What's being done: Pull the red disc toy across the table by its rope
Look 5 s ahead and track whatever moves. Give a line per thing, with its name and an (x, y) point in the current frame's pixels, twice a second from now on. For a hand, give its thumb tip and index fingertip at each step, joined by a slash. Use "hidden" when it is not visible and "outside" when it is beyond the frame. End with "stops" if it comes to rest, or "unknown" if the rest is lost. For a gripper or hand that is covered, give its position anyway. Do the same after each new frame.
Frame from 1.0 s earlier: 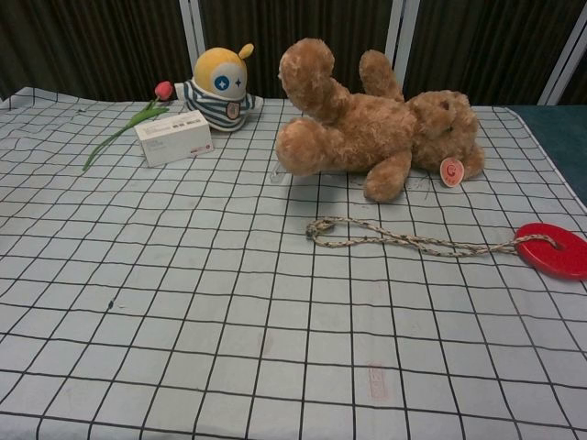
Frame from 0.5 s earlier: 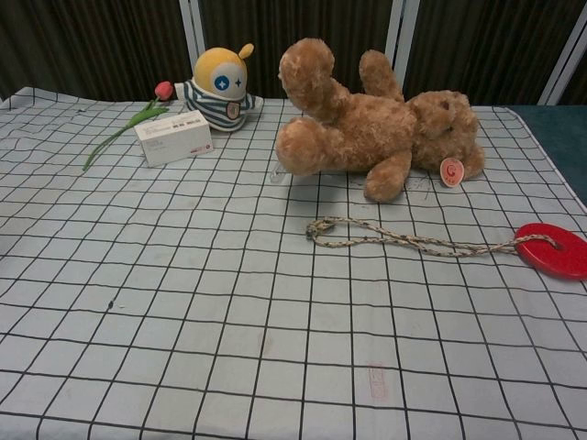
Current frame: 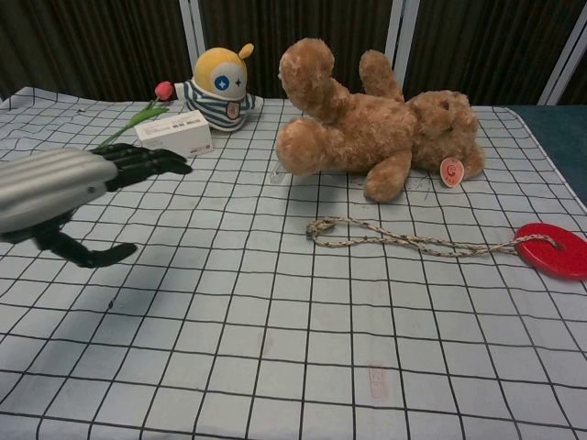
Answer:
red disc toy with rope: (556, 250) (556, 250) (556, 250) (556, 250) (556, 250) (545, 250) (510, 248) (416, 244) (132, 233) (40, 237) (22, 238)
five-fingered robot hand: (135, 247)/(190, 170) (274, 258)/(330, 198) (288, 250)/(338, 203) (294, 254)/(333, 221) (294, 251)/(319, 233) (283, 242)/(301, 231) (262, 228)/(270, 223) (235, 210)/(240, 203) outside outside outside

